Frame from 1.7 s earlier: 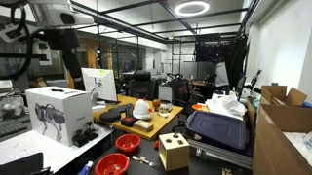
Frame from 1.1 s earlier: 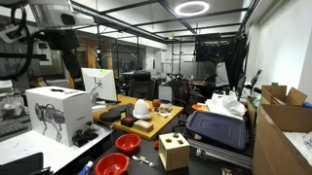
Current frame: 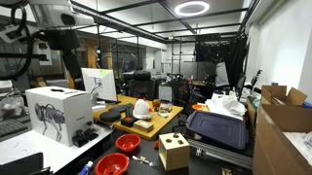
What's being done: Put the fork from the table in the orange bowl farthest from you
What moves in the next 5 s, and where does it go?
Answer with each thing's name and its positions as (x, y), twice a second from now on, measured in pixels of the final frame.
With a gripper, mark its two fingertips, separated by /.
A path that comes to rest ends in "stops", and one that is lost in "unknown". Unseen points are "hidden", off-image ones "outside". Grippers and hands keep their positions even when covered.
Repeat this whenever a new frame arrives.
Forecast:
gripper: (82, 88)/(77, 79) (86, 90)/(80, 82) (100, 98)/(91, 91) (114, 107)/(104, 101) (124, 118)/(114, 112) (136, 127)/(128, 121) (140, 140)/(135, 133) (144, 148)/(142, 140) (149, 150)/(151, 142) (142, 157)/(147, 150) (136, 159)/(142, 152)

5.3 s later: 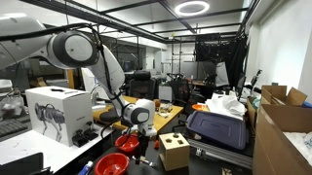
white-handled fork: (143, 161) (143, 161) (143, 161) (143, 161) (143, 161) (144, 160) (143, 159) (137, 154) (127, 146) (117, 138) (105, 140)
gripper: (138, 164)/(143, 156) (139, 162)/(144, 153) (138, 164)/(143, 154) (140, 165)/(145, 155) (144, 165)/(147, 157) (147, 161)/(148, 159) (148, 161)/(148, 160) (143, 151)/(143, 150) (136, 138)/(136, 137) (120, 137)/(119, 136) (107, 140)/(106, 139)

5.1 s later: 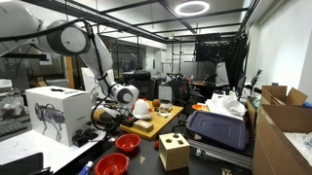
white-handled fork: (103, 140) (105, 144) (110, 141) (111, 146) (111, 147) (114, 145) (117, 145) (120, 145) stops
gripper: (106, 141)/(105, 140) (108, 145)/(108, 144) (114, 141)/(114, 141) (115, 146)/(114, 146) (115, 147)/(114, 147) (116, 144)/(116, 143) (119, 143)/(115, 141) (126, 138)/(118, 133) (138, 124)/(130, 119) (143, 116)/(135, 112) (142, 107)/(133, 102)

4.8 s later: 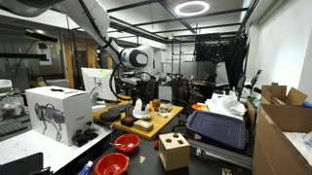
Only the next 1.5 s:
gripper: (143, 111)/(134, 106) (137, 102)/(128, 97) (126, 99)/(115, 93) (119, 101)/(107, 95)

